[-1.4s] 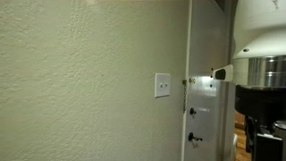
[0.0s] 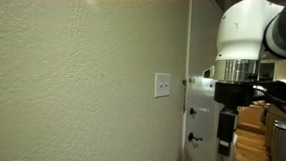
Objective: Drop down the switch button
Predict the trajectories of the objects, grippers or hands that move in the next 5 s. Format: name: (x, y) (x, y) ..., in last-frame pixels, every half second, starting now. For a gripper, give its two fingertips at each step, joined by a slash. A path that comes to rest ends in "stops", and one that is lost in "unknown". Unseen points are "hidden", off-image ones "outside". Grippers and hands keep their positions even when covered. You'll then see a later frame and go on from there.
gripper: (227, 140)/(224, 155) (203, 127)/(196, 136) (202, 127)/(195, 137) (200, 123)/(192, 132) (192, 107)/(182, 112) (181, 97)/(170, 100) (172, 88)/(166, 89) (167, 83)/(165, 83) (165, 83)/(164, 83) (165, 89)/(164, 89) (166, 93)/(166, 93)

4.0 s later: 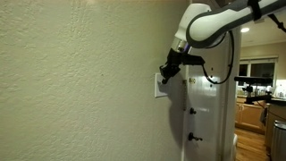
gripper: (165, 83)/(164, 83) (165, 89)/(164, 89) (166, 93)/(166, 93) (168, 84)/(168, 84) (167, 83)/(166, 83) (164, 82)/(163, 82) (164, 84)/(163, 84) (164, 87)/(163, 88) (170, 91)/(169, 91) (189, 112)/(188, 113) (201, 133)/(196, 139)

